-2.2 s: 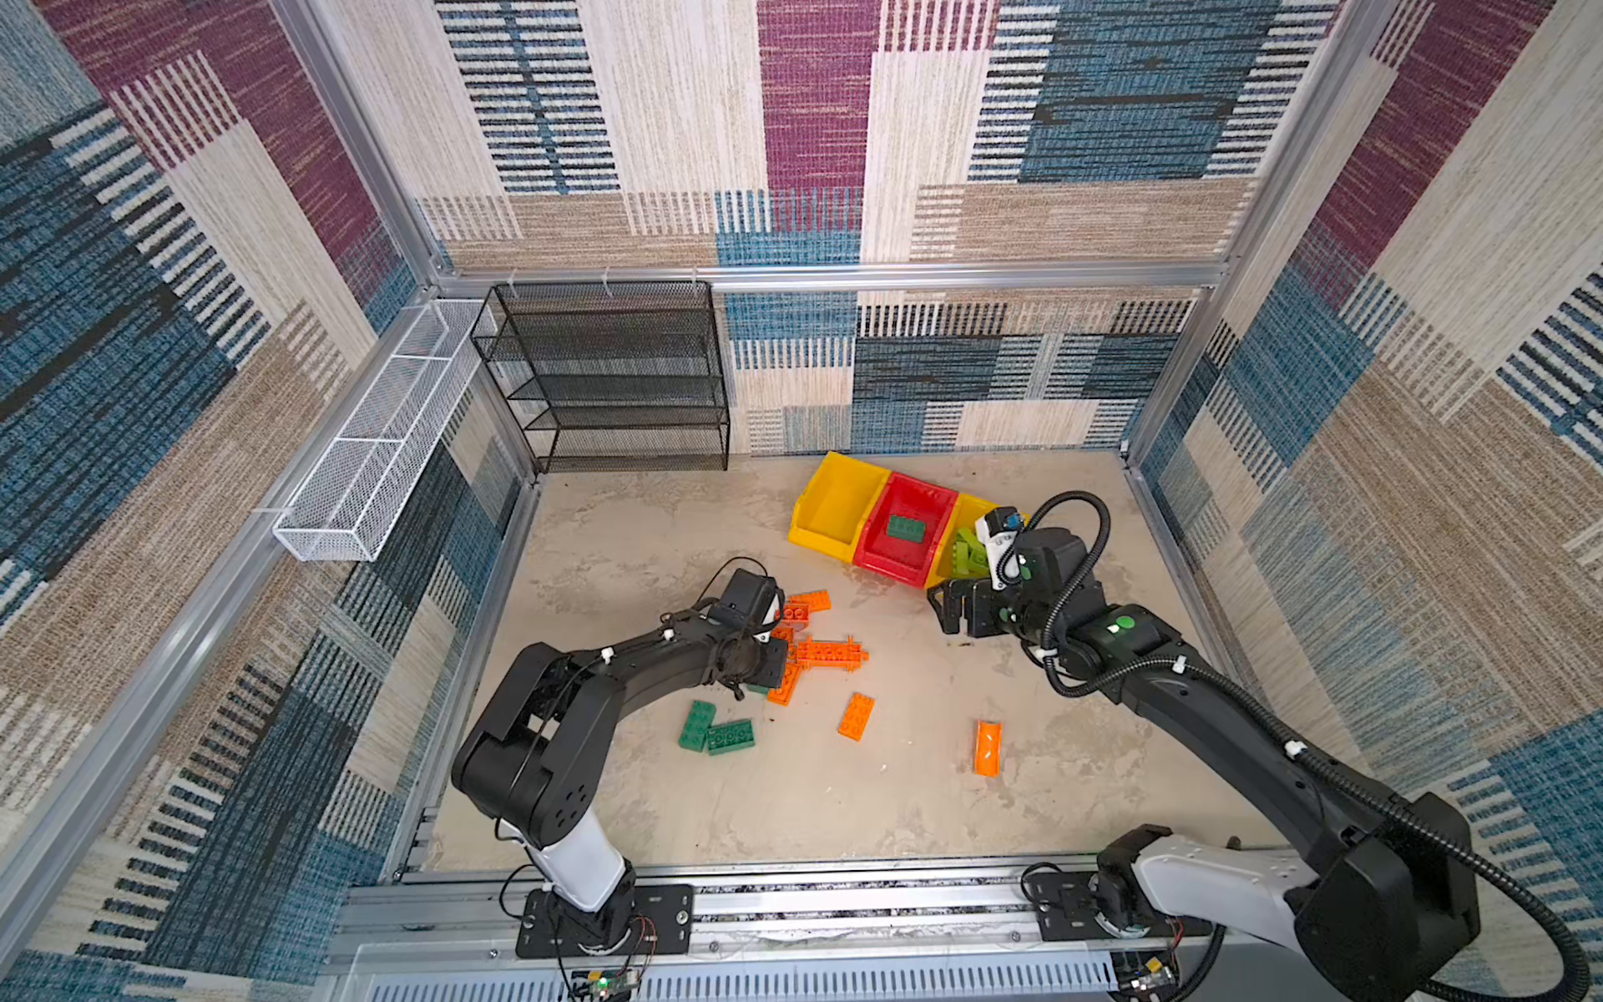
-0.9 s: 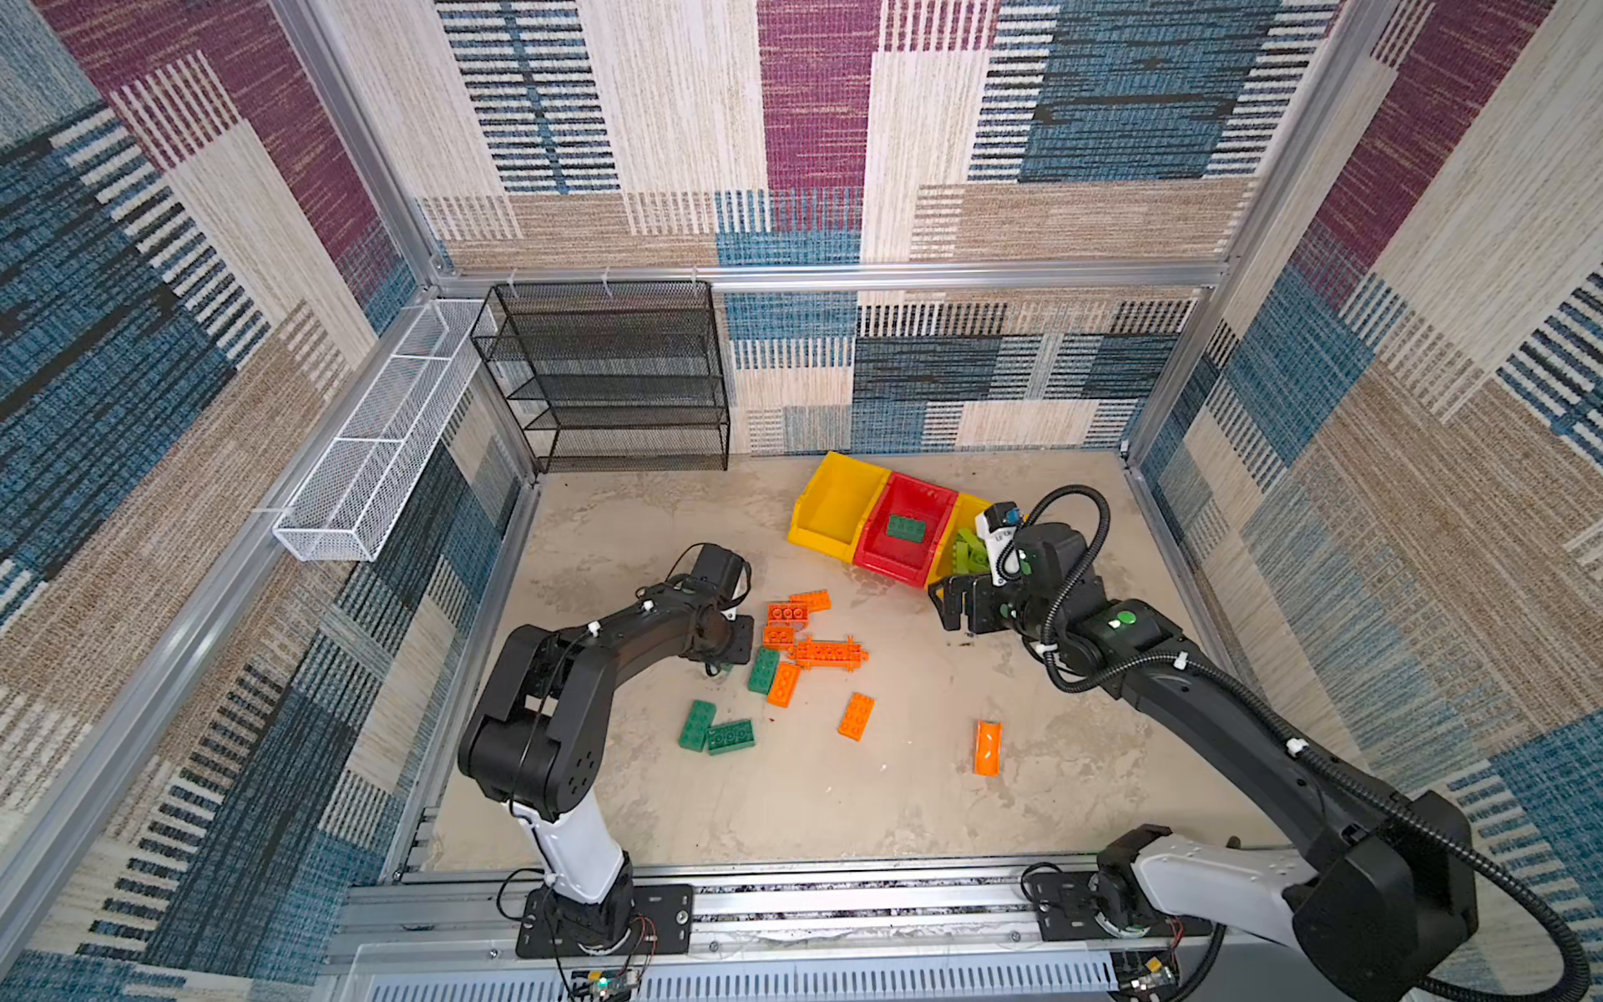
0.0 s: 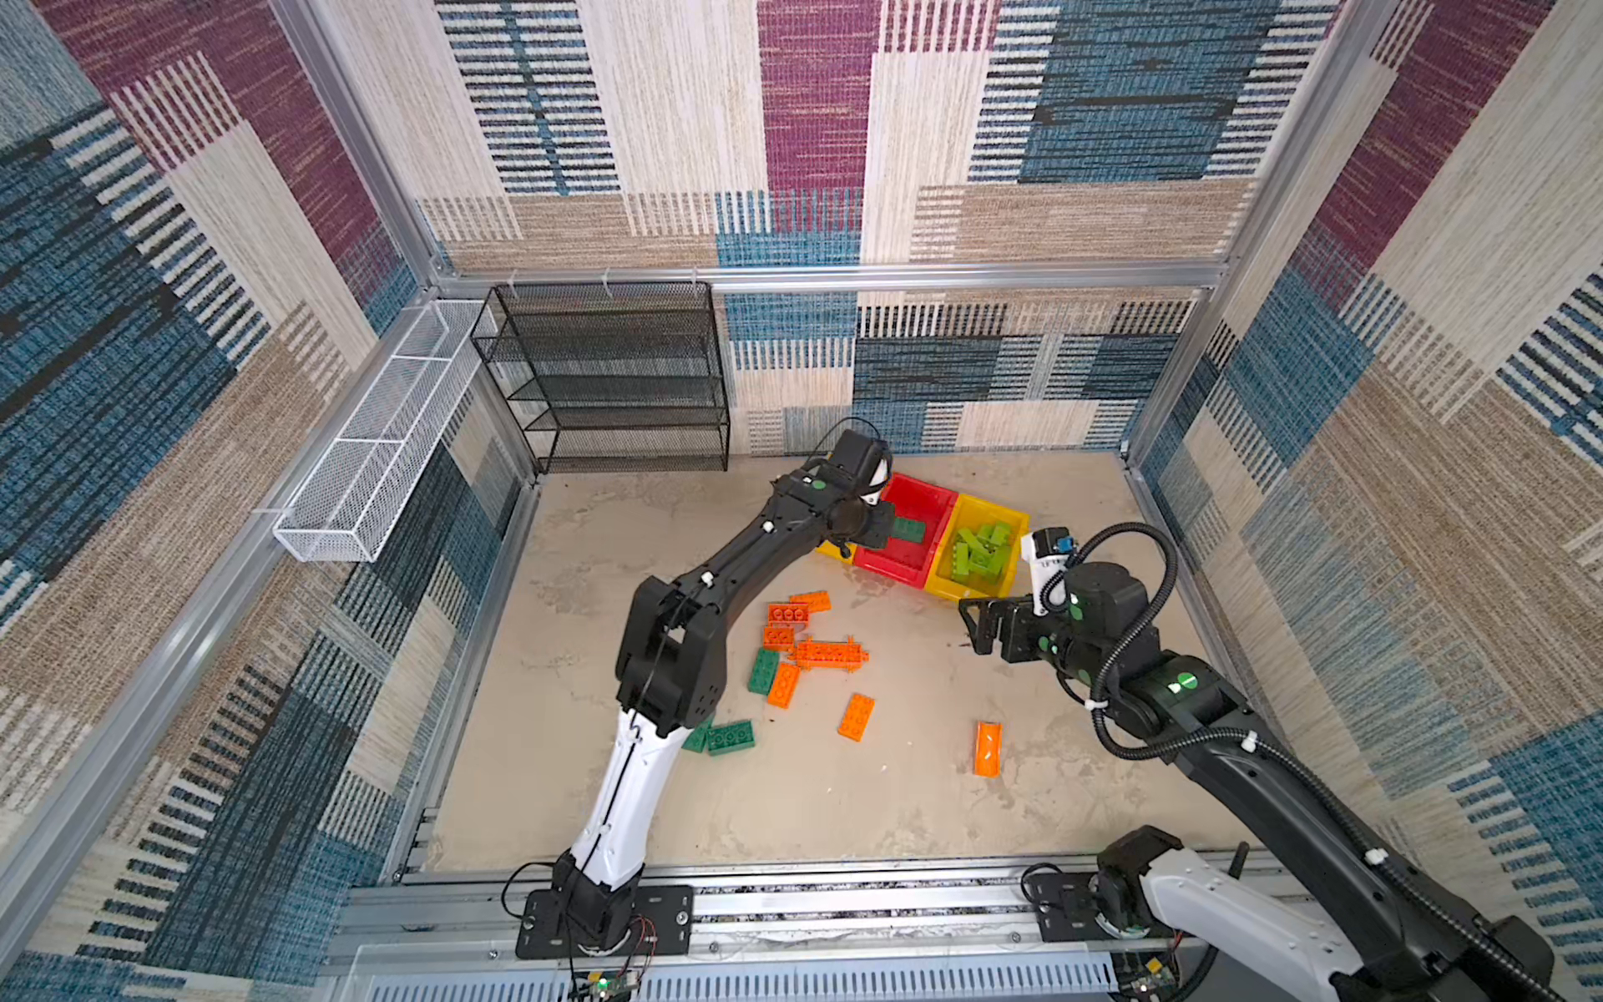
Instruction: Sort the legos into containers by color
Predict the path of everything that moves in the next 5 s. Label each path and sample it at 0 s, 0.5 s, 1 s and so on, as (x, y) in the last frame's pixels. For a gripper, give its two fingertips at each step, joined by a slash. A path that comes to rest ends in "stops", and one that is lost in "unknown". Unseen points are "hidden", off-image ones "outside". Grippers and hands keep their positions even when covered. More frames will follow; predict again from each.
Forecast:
left gripper: (877, 539)/(884, 519) (909, 539)/(919, 506) (834, 599)/(845, 567) (766, 690)/(776, 658) (767, 685)/(776, 653) (765, 683)/(772, 654) (755, 686)/(760, 661) (745, 679)/(750, 656) (749, 665)/(754, 642) (840, 547)/(845, 524) (903, 522)/(908, 502)

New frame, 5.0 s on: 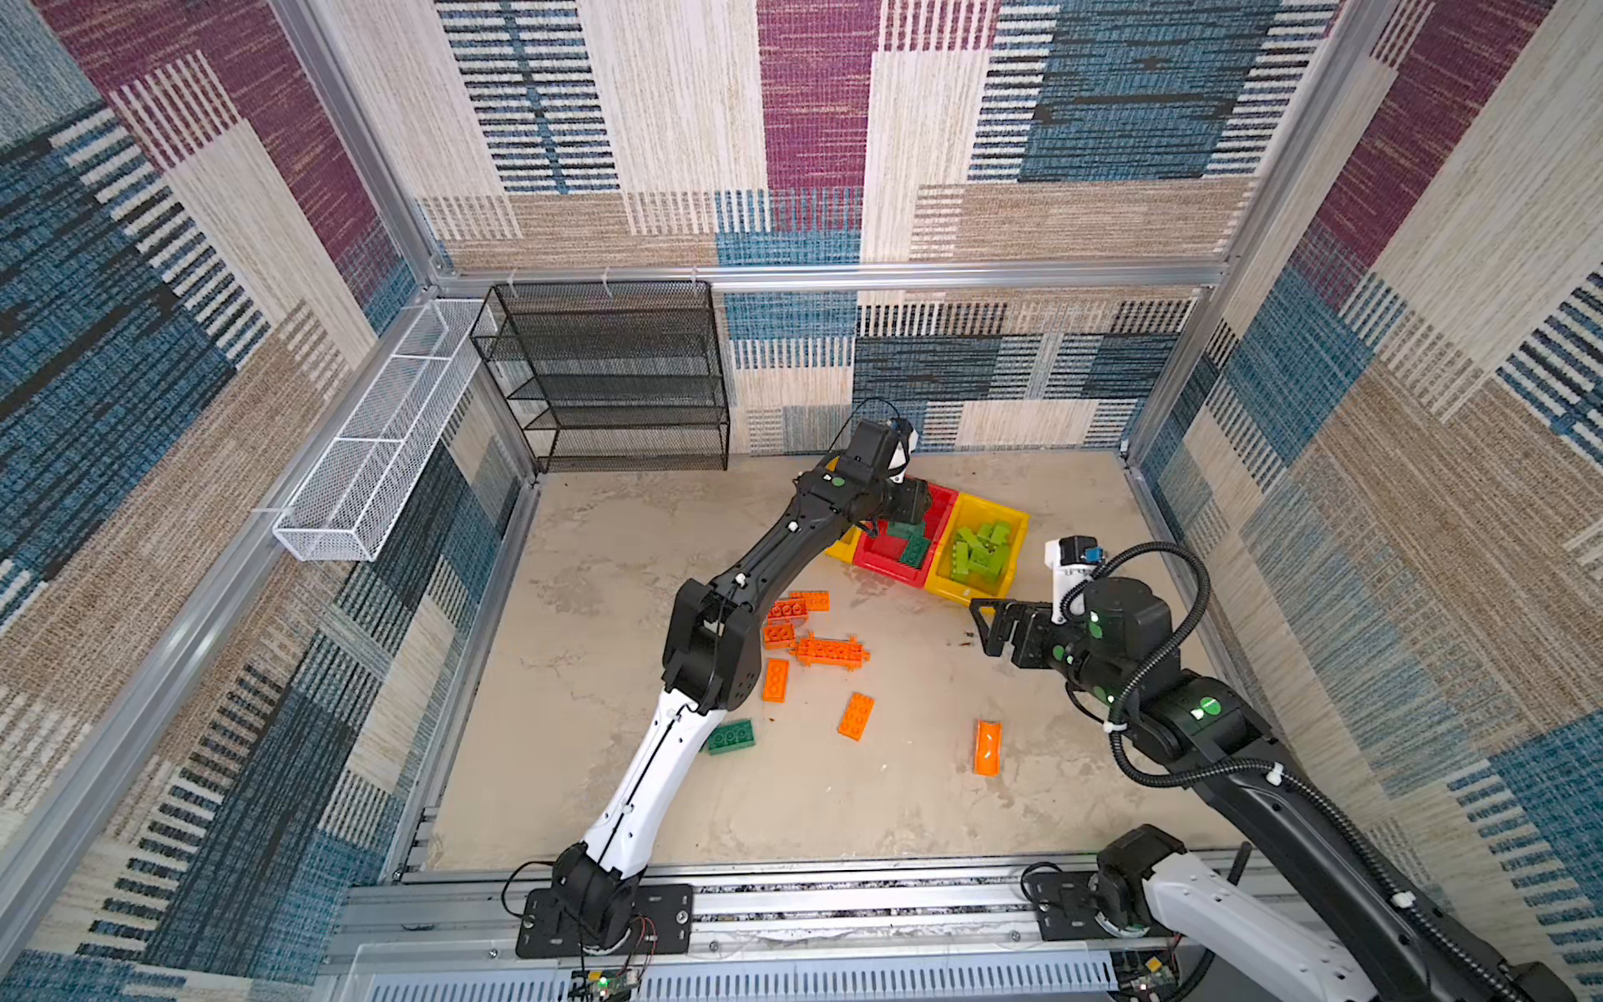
left gripper: (907, 521)/(912, 501) (838, 599)/(847, 567) (729, 709)/(738, 675) (711, 731)/(721, 696) (704, 739)/(711, 714) (718, 712)/(725, 689) (814, 585)/(822, 563) (901, 531)/(910, 506) (867, 590)/(877, 559) (767, 712)/(774, 678) (746, 762)/(750, 728)

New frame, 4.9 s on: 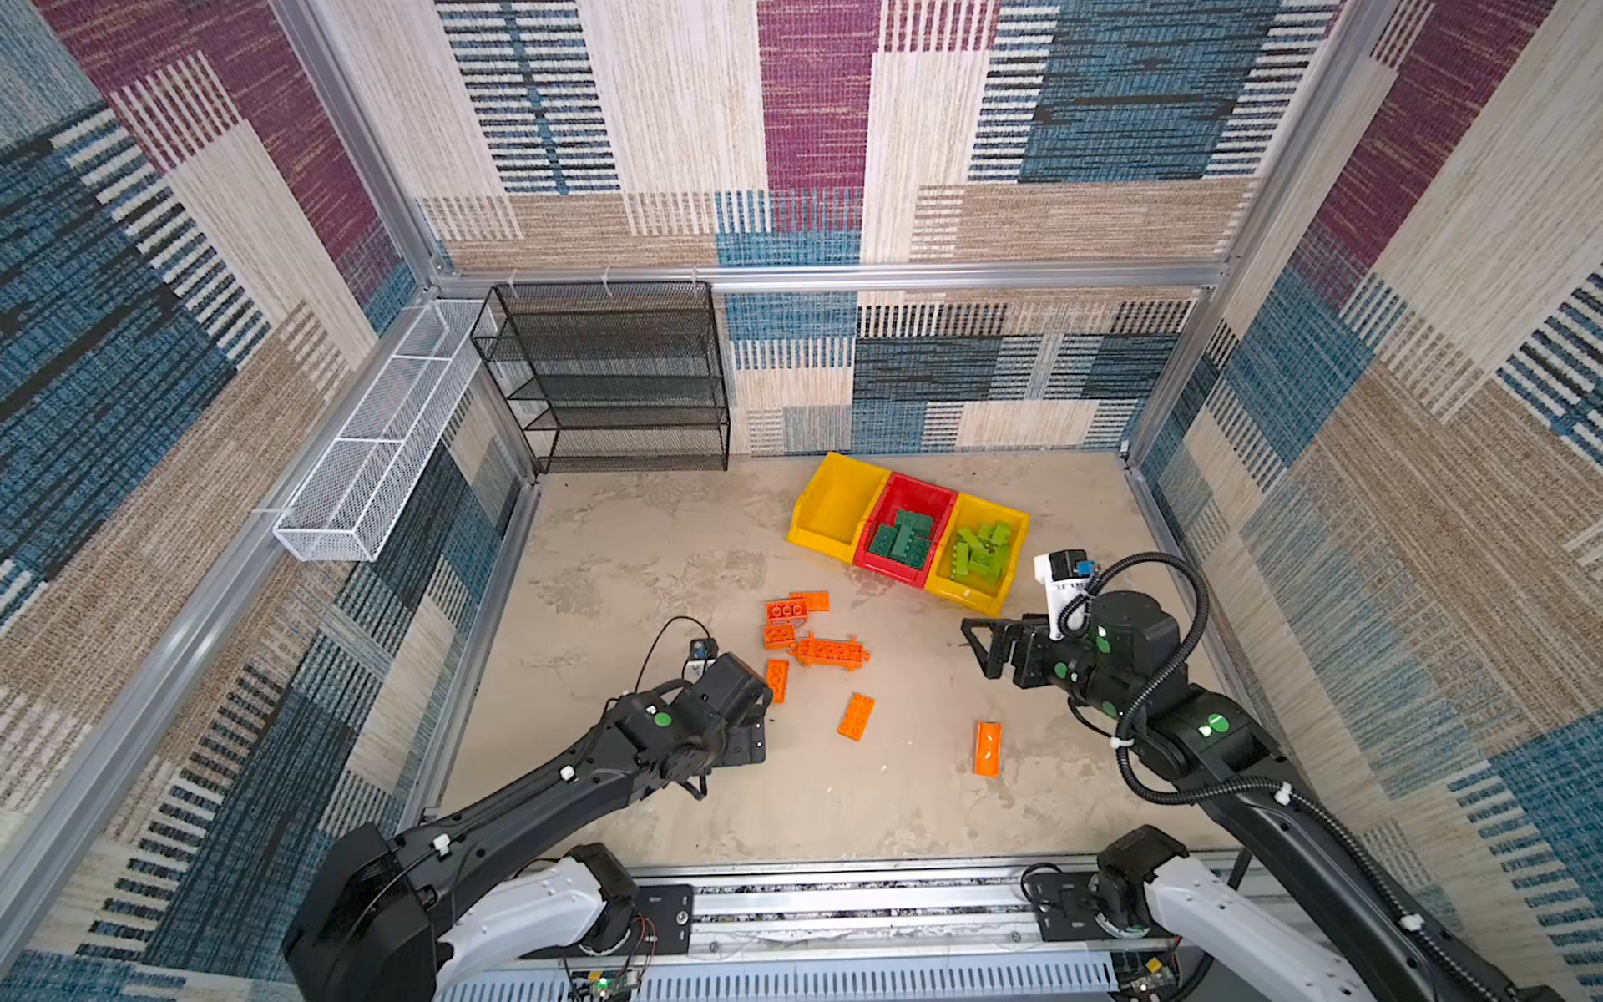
left gripper: (741, 762)/(746, 726) (759, 764)/(761, 734) (769, 739)/(772, 715) (870, 598)/(876, 577) (906, 544)/(916, 518) (876, 569)/(886, 538) (836, 607)/(845, 575) (808, 632)/(815, 601) (802, 617)/(807, 592) (808, 585)/(813, 562) (841, 523)/(846, 502)

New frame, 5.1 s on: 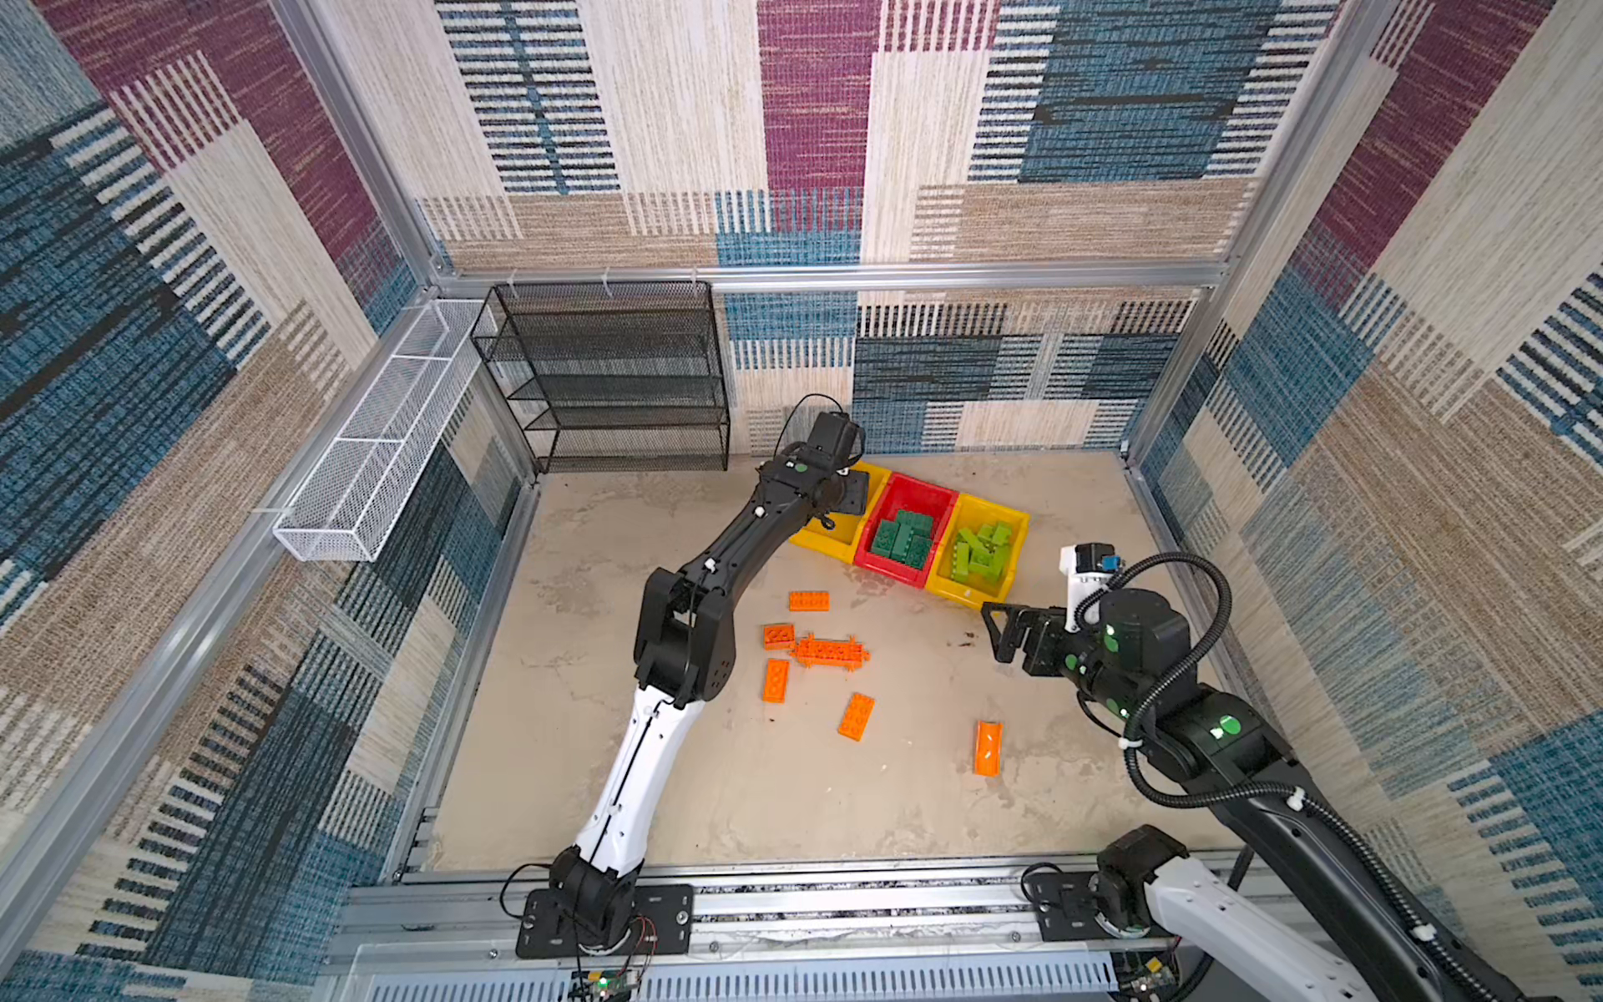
flat orange lego brick: (809, 601) (809, 601) hidden hidden hidden (882, 621) (882, 621) (882, 621) hidden hidden hidden
left gripper: (849, 509)/(854, 488) (852, 521)/(862, 491) (838, 588)/(846, 556) (828, 617)/(835, 587) (819, 606)/(824, 584) (842, 574)/(848, 550) (868, 612)/(878, 582) (891, 630)/(901, 601) (878, 611)/(887, 585) (864, 592)/(872, 569) (848, 526)/(855, 503)
right gripper: (982, 606)/(997, 659) (984, 601)/(997, 656) (986, 606)/(1004, 663) (990, 608)/(1008, 666) (992, 606)/(1009, 666) (984, 604)/(999, 660) (996, 608)/(1013, 667) (1010, 616)/(1028, 678) (999, 614)/(1018, 674) (989, 612)/(1009, 670) (977, 597)/(995, 653)

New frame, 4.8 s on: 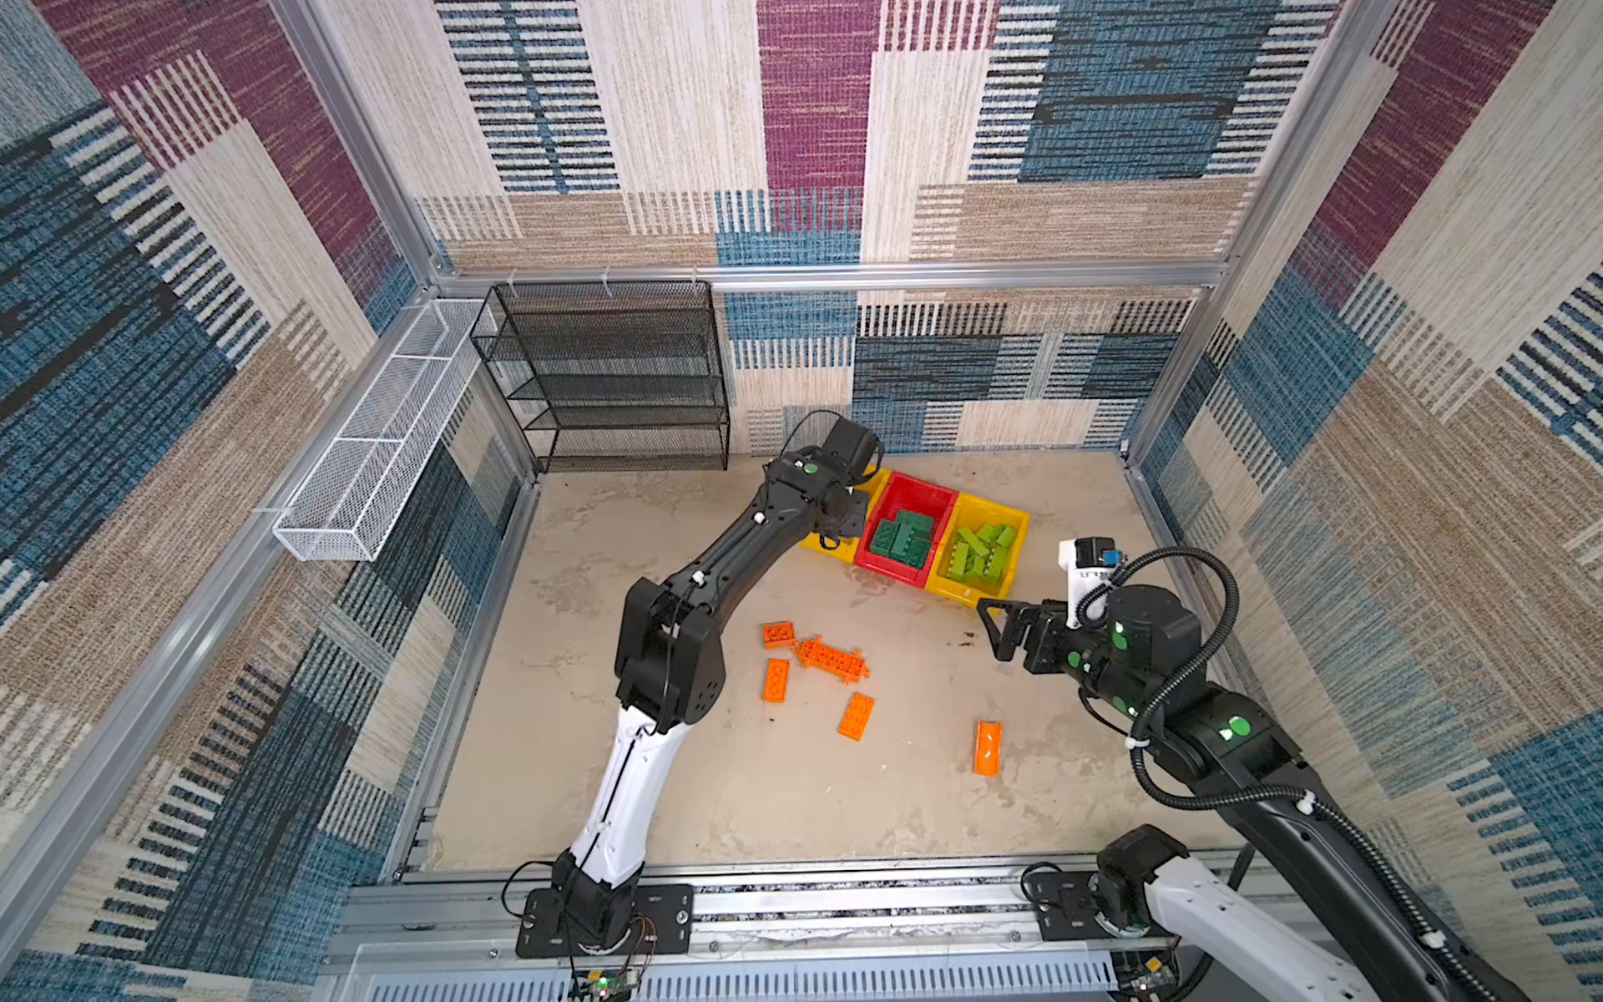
small orange lego brick: (779, 634) (779, 634) (779, 634) hidden hidden hidden hidden (842, 526) stops
left gripper: (849, 531)/(854, 511) (847, 519)/(857, 491) (819, 584)/(829, 551) (805, 638)/(813, 605) (795, 646)/(798, 620) (799, 609)/(801, 586) (834, 541)/(838, 521) (854, 514)/(862, 483) (835, 618)/(854, 588) (829, 682)/(854, 654) (832, 684)/(857, 659)
right gripper: (977, 601)/(997, 659) (977, 591)/(992, 644) (979, 599)/(997, 656) (982, 613)/(1004, 668) (989, 616)/(1014, 676) (971, 590)/(991, 644) (983, 536)/(996, 589) (984, 511)/(994, 561) (955, 522)/(972, 567) (942, 532)/(965, 575) (948, 533)/(973, 578)

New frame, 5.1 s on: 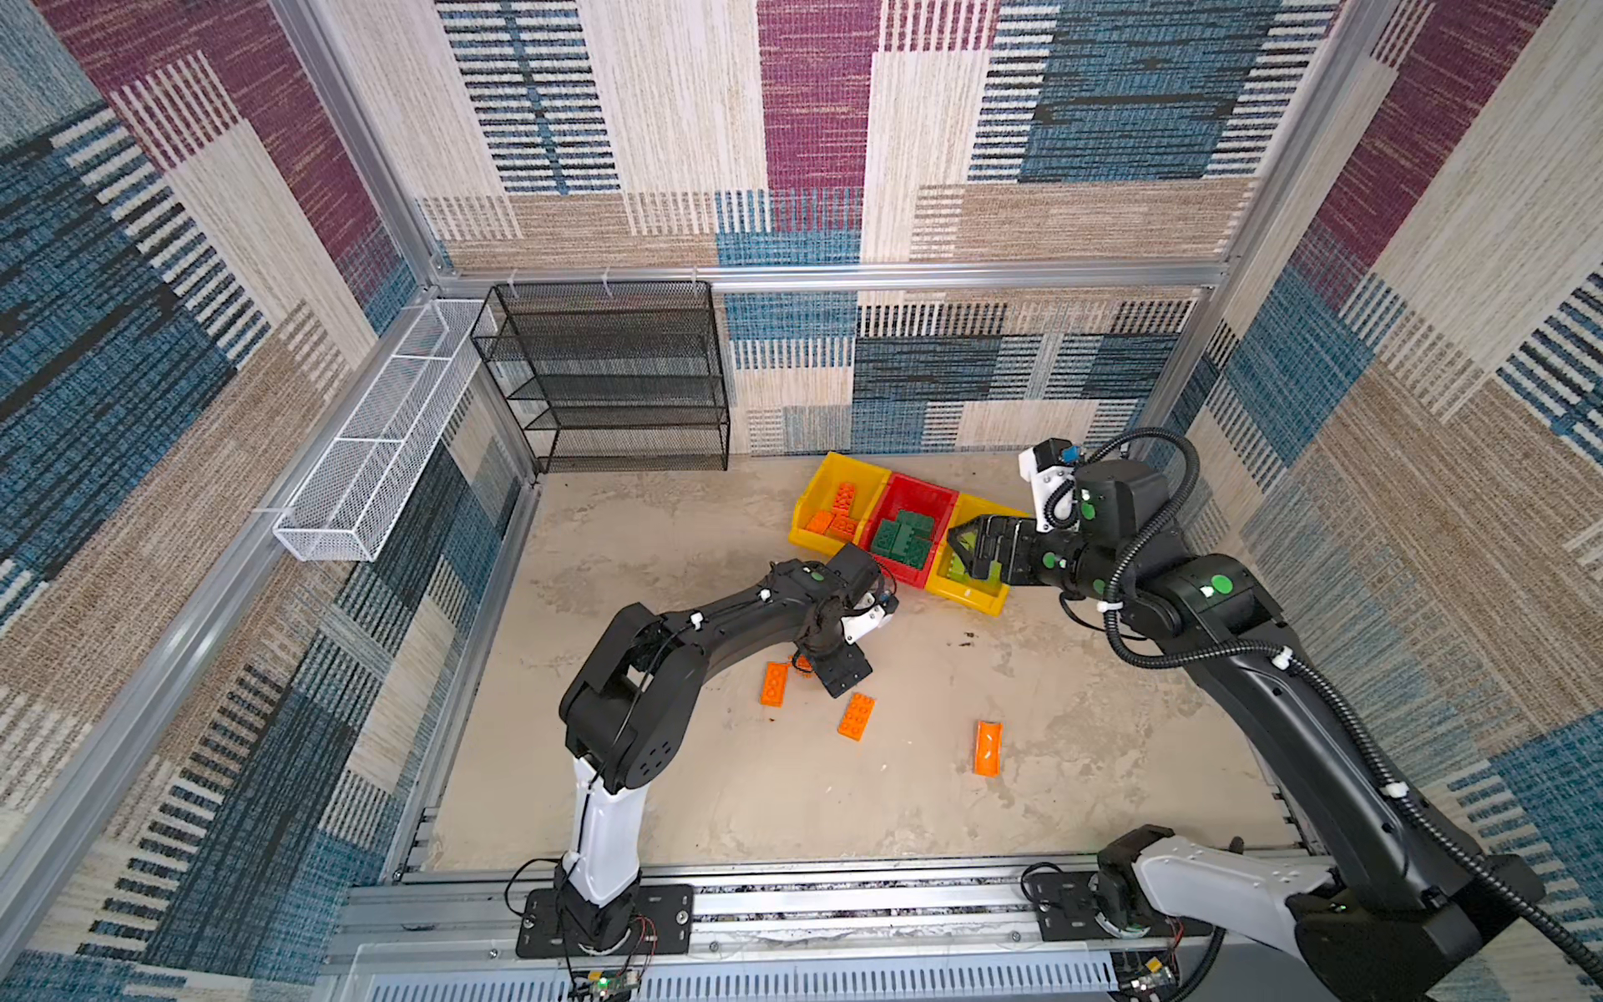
long orange lego piece: (829, 661) (827, 661) (832, 599) (836, 543) (839, 514) (839, 515) (839, 516) (839, 516) (839, 516) (839, 516) hidden
flat orange lego brick: (774, 684) (766, 694) (766, 694) (766, 694) (766, 694) hidden hidden hidden hidden (829, 519) hidden
left gripper: (829, 684)/(854, 659) (824, 666)/(842, 651) (829, 609)/(847, 591) (839, 552)/(856, 529) (831, 560)/(850, 535) (800, 659)/(813, 632) (778, 719)/(788, 692) (784, 672)/(792, 648) (812, 558)/(817, 537) (834, 512)/(841, 487) (847, 544)/(857, 514)
right gripper: (947, 531)/(972, 576) (947, 516)/(969, 559) (949, 493)/(969, 536) (956, 484)/(974, 525) (959, 490)/(979, 530) (958, 518)/(985, 558) (958, 537)/(990, 577) (963, 531)/(991, 573) (961, 515)/(985, 556) (966, 494)/(984, 534) (977, 511)/(992, 551)

